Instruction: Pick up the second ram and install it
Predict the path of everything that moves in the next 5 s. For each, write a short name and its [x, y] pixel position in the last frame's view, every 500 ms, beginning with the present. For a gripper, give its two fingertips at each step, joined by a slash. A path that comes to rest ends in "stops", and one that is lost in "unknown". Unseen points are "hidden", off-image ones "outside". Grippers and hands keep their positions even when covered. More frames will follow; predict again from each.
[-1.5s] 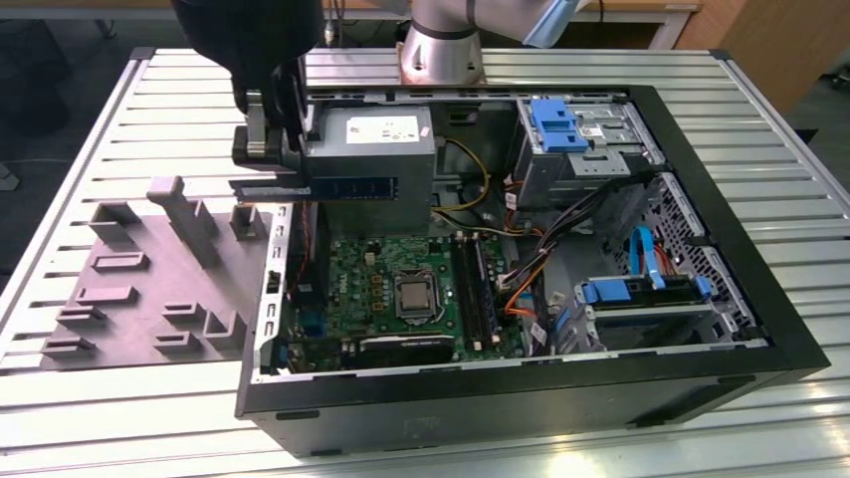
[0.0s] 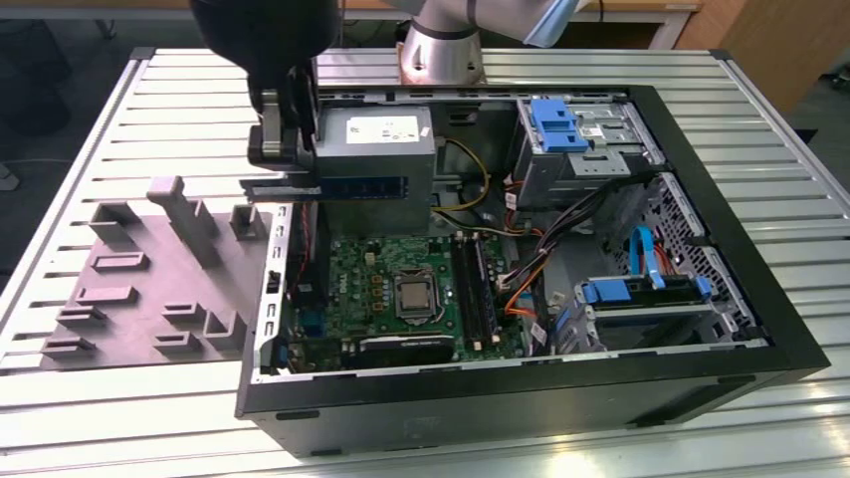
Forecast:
blue RAM stick: [324, 189] [327, 189] [331, 189] [334, 189] [337, 189] [341, 189] [346, 189] [352, 188] [360, 187] [370, 187] [377, 187]
gripper: [306, 188]/[306, 190] [309, 188]/[309, 190] [313, 188]/[312, 190] [316, 188]/[316, 190] [319, 188]/[319, 190] [324, 188]/[324, 190] [329, 188]/[329, 189] [336, 187]/[335, 189] [345, 187]/[345, 189] [354, 187]/[354, 188] [361, 186]/[361, 188]

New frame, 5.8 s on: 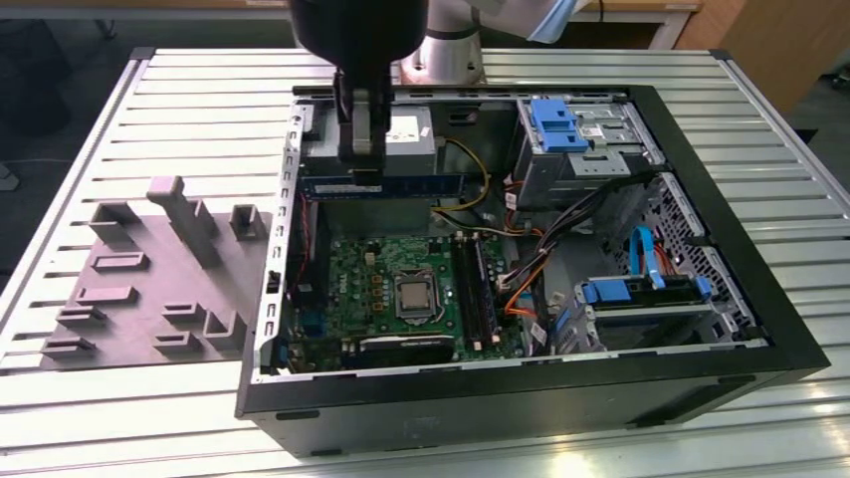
blue RAM stick: [384, 187] [389, 187] [393, 188] [397, 189] [402, 189] [407, 190] [410, 191] [413, 192] [416, 194] stops
gripper: [369, 186]/[369, 188] [373, 187]/[373, 188] [378, 187]/[378, 189] [382, 188]/[382, 189] [387, 188]/[387, 190] [392, 189]/[392, 190] [396, 190]/[396, 191] [400, 191]/[400, 193] [402, 192]/[402, 194] stops

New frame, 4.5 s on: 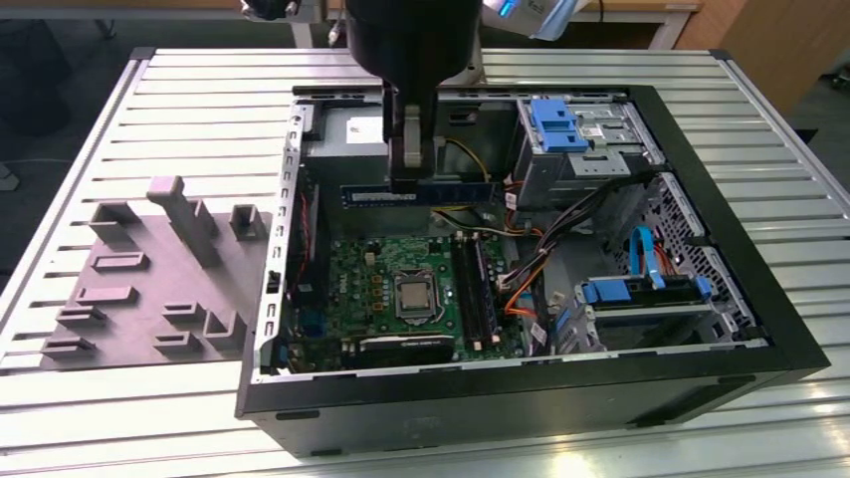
blue RAM stick: [418, 195] [420, 197] [421, 198] [423, 199] [424, 201] [426, 201] [427, 203] [429, 204] stops
gripper: [404, 194]/[404, 196] [406, 196]/[406, 197] [408, 197]/[408, 199] [410, 198]/[410, 200] [411, 200]/[411, 201] [413, 201]/[413, 203] [414, 202]/[414, 204] [416, 203]/[416, 205] stops

